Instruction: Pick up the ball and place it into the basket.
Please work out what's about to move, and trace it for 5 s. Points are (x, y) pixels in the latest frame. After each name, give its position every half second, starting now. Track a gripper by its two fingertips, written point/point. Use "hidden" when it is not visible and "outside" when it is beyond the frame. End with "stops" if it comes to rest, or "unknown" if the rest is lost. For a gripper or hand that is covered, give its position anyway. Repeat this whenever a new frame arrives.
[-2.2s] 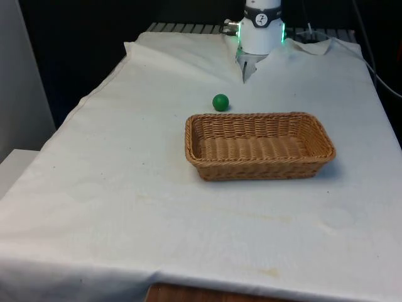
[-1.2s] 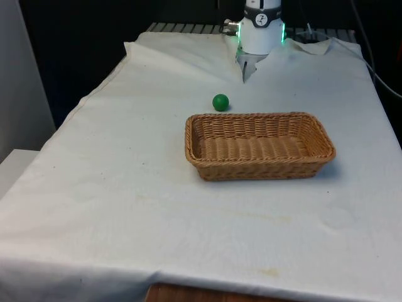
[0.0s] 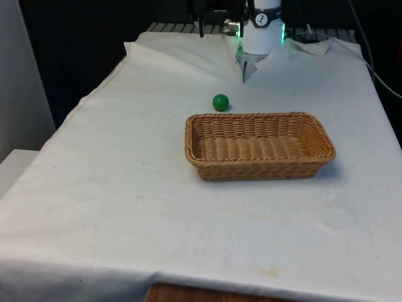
black robot gripper: (202, 36)/(242, 36) (201, 52)/(239, 54) (199, 67)/(236, 70) (198, 77)/(234, 81) (200, 82)/(236, 86) (205, 86)/(240, 89) (207, 91)/(242, 94) (205, 98)/(240, 102) (205, 102)/(237, 107) (208, 105)/(231, 108) (210, 101)/(229, 104)

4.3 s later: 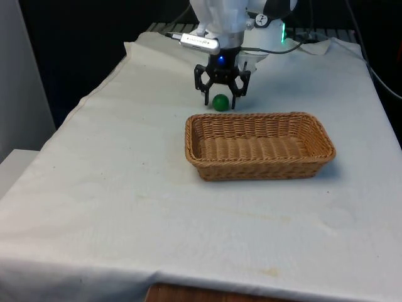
green ball: (220, 103) (220, 103) (221, 90) (222, 78) (225, 65) (235, 65) (248, 79) (256, 103) (259, 126) (260, 138) (262, 145)
black robot gripper: (206, 104)/(233, 108) (210, 106)/(229, 109) (211, 94)/(231, 96) (212, 84)/(232, 84) (214, 72)/(236, 72) (223, 72)/(247, 72) (236, 86)/(260, 86) (244, 110)/(269, 111) (246, 132)/(271, 133) (248, 144)/(273, 145) (239, 136)/(284, 137)

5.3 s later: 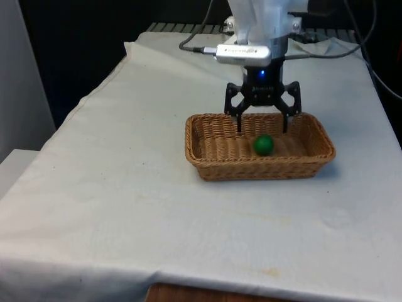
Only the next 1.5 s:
black robot gripper: (239, 131)/(285, 132) (241, 102)/(288, 101) (241, 80)/(286, 78) (234, 70)/(279, 70)

